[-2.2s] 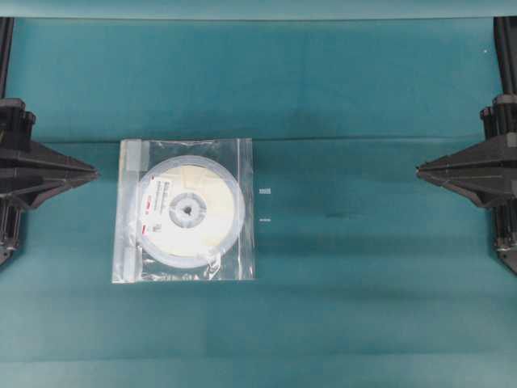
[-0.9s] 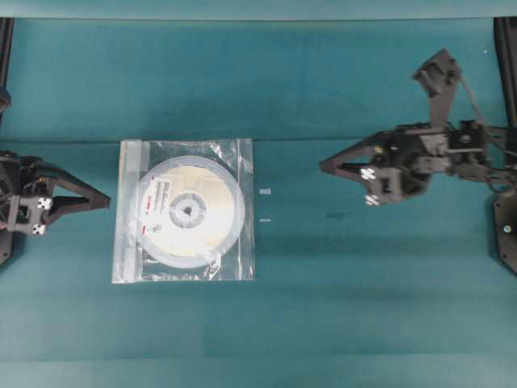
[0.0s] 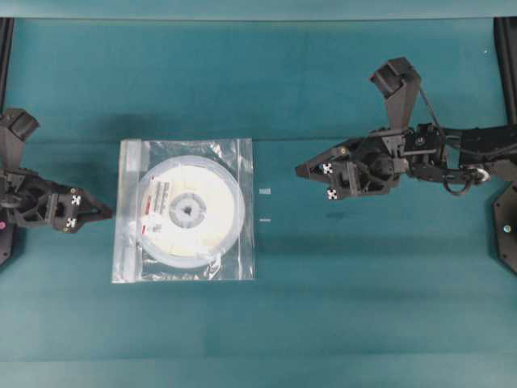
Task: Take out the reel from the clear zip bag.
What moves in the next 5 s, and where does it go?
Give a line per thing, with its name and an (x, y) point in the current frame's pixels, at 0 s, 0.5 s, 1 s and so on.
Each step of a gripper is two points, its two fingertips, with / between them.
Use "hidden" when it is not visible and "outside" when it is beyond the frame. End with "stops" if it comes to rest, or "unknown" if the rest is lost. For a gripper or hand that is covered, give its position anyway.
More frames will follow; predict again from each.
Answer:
robot's left gripper: (118, 210)/(135, 217) (130, 212)/(147, 218) (146, 212)/(164, 218) (156, 211)/(168, 215) (159, 212)/(160, 212) stops
robot's right gripper: (302, 167)/(304, 166) (303, 166)/(305, 165) (303, 166)/(305, 165) (303, 169)/(304, 168) (303, 169)/(305, 168) (295, 203)/(313, 198) (245, 213)/(276, 205) (231, 205)/(262, 197) (222, 199)/(253, 193) (227, 197)/(247, 193) (227, 193)/(242, 190)

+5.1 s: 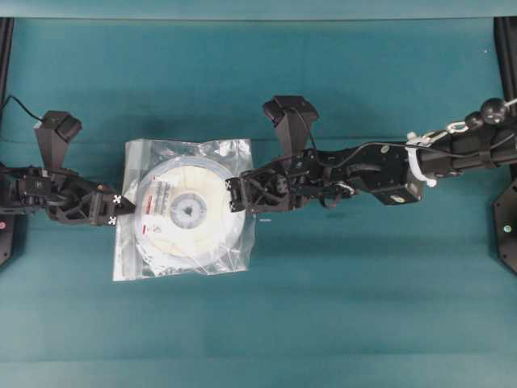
white component reel: (189, 212) (188, 212) (190, 212) (205, 212) (228, 212) (249, 211) (264, 211) (282, 210) (299, 209) (314, 209) (321, 210)
robot's right gripper: (227, 193)/(242, 191) (231, 194)/(237, 193) (233, 194)/(237, 193) (251, 196)/(255, 196) (276, 196)/(280, 195) (295, 196)/(299, 195) (312, 195)/(316, 194) (330, 195)/(334, 194) (347, 194)/(351, 193) (363, 195)/(367, 195) (371, 195)/(375, 194)

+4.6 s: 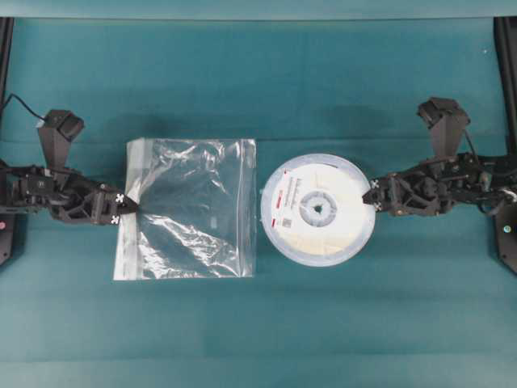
robot's left gripper: (161, 210)/(162, 210) (161, 210)/(162, 210) (160, 212)/(160, 212) (162, 211)/(162, 211) (168, 208)/(169, 209) (165, 207)/(172, 211) (162, 202)/(181, 214) (152, 200)/(172, 213) (133, 184)/(145, 203) (115, 188)/(117, 220) (110, 188)/(107, 228)
robot's right gripper: (367, 195)/(370, 195) (372, 196)/(375, 195) (373, 197)/(377, 196) (362, 200)/(391, 197) (361, 199)/(391, 196) (361, 199)/(391, 196) (359, 199)/(389, 196) (361, 191)/(386, 187) (369, 191)/(391, 179) (380, 189)/(394, 163) (404, 199)/(411, 157)

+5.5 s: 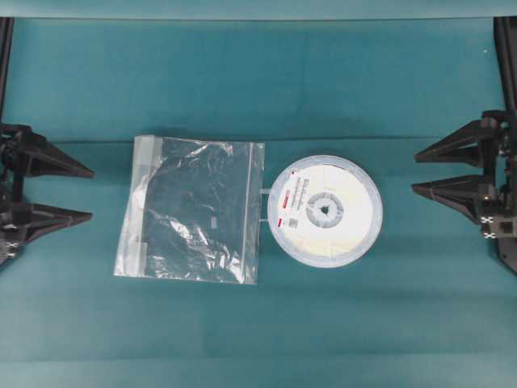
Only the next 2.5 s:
robot's left gripper: (102, 179)/(95, 228) (89, 175)/(81, 224) (86, 173)/(78, 223) stops
robot's right gripper: (425, 196)/(430, 149) (437, 189)/(442, 138) stops

